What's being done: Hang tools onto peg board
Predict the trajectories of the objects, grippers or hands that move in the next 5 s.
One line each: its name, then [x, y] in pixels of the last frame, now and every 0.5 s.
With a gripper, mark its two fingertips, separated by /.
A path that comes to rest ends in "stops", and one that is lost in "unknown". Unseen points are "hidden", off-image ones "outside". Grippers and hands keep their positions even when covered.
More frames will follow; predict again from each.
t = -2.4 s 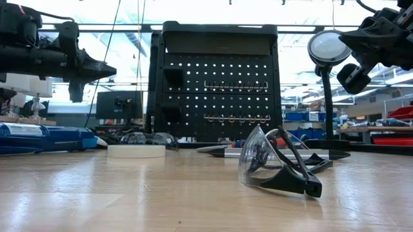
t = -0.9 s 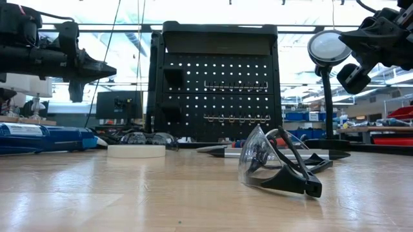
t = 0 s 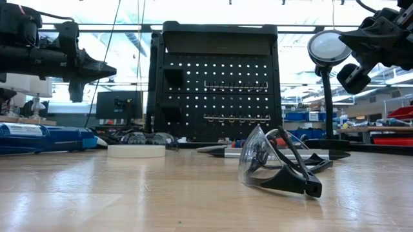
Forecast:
clear safety glasses with dark frame: [149, 140] [149, 140] [149, 140] [149, 140] [149, 140] [149, 140] [149, 140] [149, 140] [152, 137] [170, 110] [205, 31]
robot's left gripper: [116, 71]/[116, 71] [116, 71]/[116, 70] [116, 60]/[116, 59] [124, 73]/[124, 72] [135, 106]/[135, 102] [141, 121]/[142, 117] [146, 131]/[147, 128] [149, 139]/[149, 137] [150, 138]/[150, 138] [176, 106]/[176, 105] [209, 22]/[209, 21]
robot's right gripper: [341, 36]/[339, 38] [335, 26]/[333, 29] [323, 25]/[322, 27] [300, 44]/[300, 45] [281, 52]/[280, 57] [274, 68]/[273, 74] stops

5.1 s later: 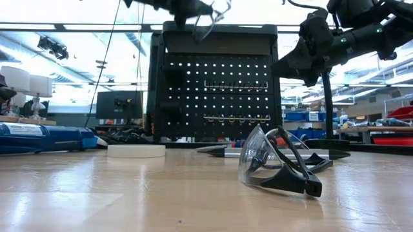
clear safety glasses with dark frame: [212, 15] [192, 1] [185, 6] [180, 10] [181, 13] [181, 17] [182, 19] hidden hidden hidden hidden
robot's left gripper: [211, 10]/[211, 9] outside outside [185, 9]/[186, 9] [184, 17]/[185, 17] [184, 19]/[185, 19] [180, 20]/[182, 21] [178, 19]/[181, 20] outside [197, 3]/[196, 6] [202, 27]/[200, 29]
robot's right gripper: [271, 68]/[271, 74] [272, 66]/[273, 72] [272, 66]/[274, 72] [271, 70]/[273, 76] [259, 81]/[262, 86] [259, 76]/[261, 81] [258, 75]/[261, 80] [258, 74]/[261, 80] [258, 72]/[260, 78] [259, 70]/[259, 77] [283, 68]/[274, 74]

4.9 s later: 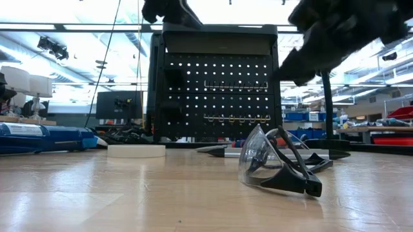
clear safety glasses with black arms: [283, 162] [283, 162] [283, 162] [283, 162] [254, 114] [254, 73] [255, 49] [255, 25] [256, 1] [248, 9] [249, 20]
robot's left gripper: [201, 25]/[199, 27] [202, 39]/[202, 40] [200, 42]/[200, 43] [199, 44]/[199, 45] [203, 37]/[203, 38] [197, 61]/[197, 63] [188, 65]/[188, 66] [183, 69]/[184, 69] [182, 62]/[183, 62] stops
robot's right gripper: [278, 72]/[271, 79] [283, 103]/[272, 107] [286, 138]/[274, 134] [289, 145]/[283, 143] [267, 126]/[267, 126] [270, 78]/[270, 78] [262, 46]/[262, 46] outside [263, 1]/[263, 1] [257, 16]/[257, 16] [258, 28]/[259, 28]

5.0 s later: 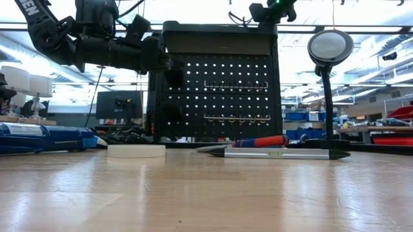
red and blue handled pliers: [245, 144] [245, 144] [245, 144] [245, 144] [245, 144] [245, 144] [245, 144] [245, 144] [241, 134] [231, 108] [222, 58]
robot's left gripper: [182, 64]/[183, 64] [182, 65]/[183, 64] [182, 65]/[183, 64] [182, 67]/[183, 66] [187, 81]/[188, 81] [187, 88]/[188, 88] [187, 87]/[188, 86] [187, 87]/[188, 86] [186, 89]/[188, 87] [185, 90]/[187, 89] [191, 75]/[193, 74]
robot's right gripper: [258, 28]/[259, 28] [259, 28]/[260, 28] [257, 26]/[261, 25] [254, 0]/[257, 0] [248, 26]/[250, 26] [254, 88]/[255, 89] [253, 128]/[254, 128] [258, 145]/[260, 143] [266, 149]/[265, 147] [255, 118]/[254, 116] [240, 56]/[240, 54]

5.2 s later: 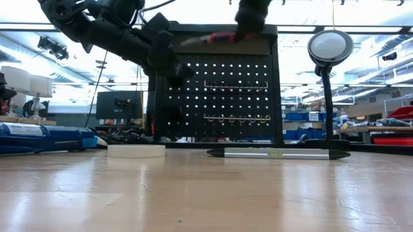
red and blue handled pliers: [219, 38] hidden hidden [226, 14] [227, 19] [233, 25] stops
robot's right gripper: [235, 40]/[235, 38] outside outside [225, 15]/[228, 16] [225, 22]/[228, 22] [226, 23]/[229, 24] [223, 19]/[226, 20] [222, 18]/[226, 20] [218, 15]/[223, 17] [218, 13]/[223, 15] [220, 4]/[227, 7]

